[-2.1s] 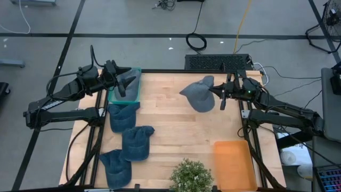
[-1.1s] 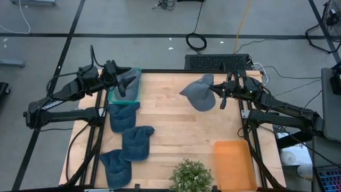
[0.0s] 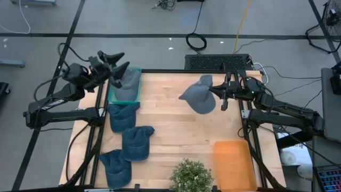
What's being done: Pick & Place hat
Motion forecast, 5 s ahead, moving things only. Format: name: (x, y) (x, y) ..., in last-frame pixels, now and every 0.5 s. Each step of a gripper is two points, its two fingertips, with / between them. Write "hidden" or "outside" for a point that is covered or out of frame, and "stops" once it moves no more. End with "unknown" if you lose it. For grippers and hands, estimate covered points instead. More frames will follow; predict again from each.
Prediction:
gray cap: (199, 95) (199, 97) (197, 96) (196, 95) (193, 94) (191, 93) (188, 93) (186, 92) (186, 92) (183, 94) (179, 92)
robot's left gripper: (124, 53)/(129, 61) (134, 64)/(137, 72) (142, 66)/(146, 74) (144, 67)/(148, 75) (144, 67)/(148, 75) (144, 67)/(148, 75) (145, 68)/(148, 75) (149, 68)/(153, 75) (149, 67)/(153, 74) (149, 67)/(153, 74) (153, 70)/(156, 75)
robot's right gripper: (209, 88)/(209, 88) (208, 90)/(208, 90) (206, 88)/(206, 88) (205, 87)/(205, 87) (201, 86)/(201, 86) (197, 86)/(197, 86) (194, 84)/(194, 84) (194, 84)/(194, 84) (193, 84)/(193, 84) (191, 84)/(191, 84) (186, 83)/(186, 83)

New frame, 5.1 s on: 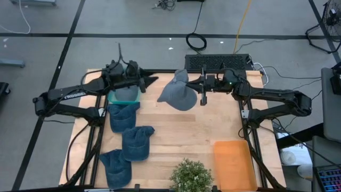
gray cap: (178, 92) (178, 93) (178, 95) (178, 94) (177, 94) (177, 95) (175, 97) stops
robot's left gripper: (157, 73)/(159, 78) (170, 82)/(170, 86) (171, 83)/(170, 87) (170, 79)/(171, 83) (171, 82)/(171, 86) (171, 83)/(171, 87) (170, 84)/(170, 86) (170, 91)/(169, 93) (171, 92)/(170, 94) (168, 89)/(170, 92) (169, 92)/(170, 96)
robot's right gripper: (185, 84)/(185, 84) (185, 86)/(185, 86) (185, 86)/(185, 86) (184, 87)/(184, 87) (184, 87)/(184, 87) (183, 87)/(183, 87) (179, 89)/(179, 89) (176, 90)/(176, 90) stops

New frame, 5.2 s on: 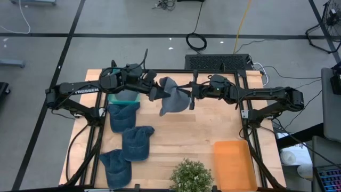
gray cap: (174, 97) (173, 98) (172, 100) (160, 96) (143, 90) (136, 87) (138, 85) (138, 82) (138, 80) (136, 78) (134, 75)
robot's left gripper: (169, 93)/(170, 96) (169, 93)/(170, 95) (168, 95)/(168, 95) (159, 86)/(159, 87) (141, 84)/(142, 84) (138, 80)/(138, 81) (136, 78)/(136, 79) (135, 74)/(135, 75) (134, 69)/(134, 70) (130, 67)/(130, 68) (126, 64)/(126, 65)
robot's right gripper: (176, 87)/(176, 87) (176, 87)/(176, 87) (177, 91)/(177, 91) (185, 94)/(185, 91) (194, 93)/(194, 90) (199, 86)/(200, 83) (212, 87)/(213, 84) (218, 92)/(219, 89) (225, 92)/(226, 90) (223, 95)/(223, 93) (218, 97)/(219, 95)

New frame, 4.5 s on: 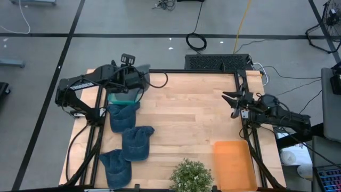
gray cap: (136, 78) (134, 75) (131, 73) (128, 70) (124, 73) (122, 76) (122, 80) (123, 83) stops
robot's left gripper: (130, 67)/(130, 68) (126, 64)/(126, 65) (121, 60)/(121, 61) (120, 59)/(120, 60) (119, 60)/(119, 60) (109, 66)/(109, 67) (111, 71)/(111, 72) (112, 74)/(112, 75) stops
robot's right gripper: (223, 95)/(223, 93) (218, 97)/(219, 95) (215, 100)/(216, 98) stops

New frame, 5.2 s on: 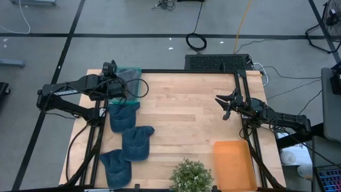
robot's left gripper: (113, 74)/(113, 75) (113, 77)/(113, 78) (118, 83)/(118, 83) (119, 76)/(118, 80) (116, 68)/(119, 75) (126, 87)/(126, 88) (128, 95)/(128, 96) (121, 106)/(123, 108) (118, 108)/(122, 115) (119, 111)/(122, 117) (119, 112)/(122, 118)

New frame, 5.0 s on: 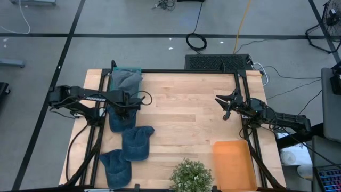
dark blue cap: (123, 116) (123, 112) (141, 106) (164, 109) (175, 106) (181, 91) (180, 87) stops
robot's left gripper: (119, 112)/(122, 118) (122, 113)/(122, 113) (137, 104)/(137, 104) (161, 107)/(161, 107) (169, 104)/(169, 104) (174, 91)/(174, 92) (177, 92)/(177, 92) (174, 92)/(174, 92) (176, 96)/(176, 96) (176, 94)/(176, 94) (176, 92)/(175, 92)
robot's right gripper: (214, 101)/(215, 98) (214, 101)/(215, 98) (214, 101)/(215, 98) (214, 101)/(215, 98) (218, 97)/(218, 95) (221, 92)/(221, 90) (210, 86)/(210, 86) (197, 83)/(197, 80) (193, 86)/(189, 82) (199, 90)/(193, 85) (198, 98)/(192, 91)

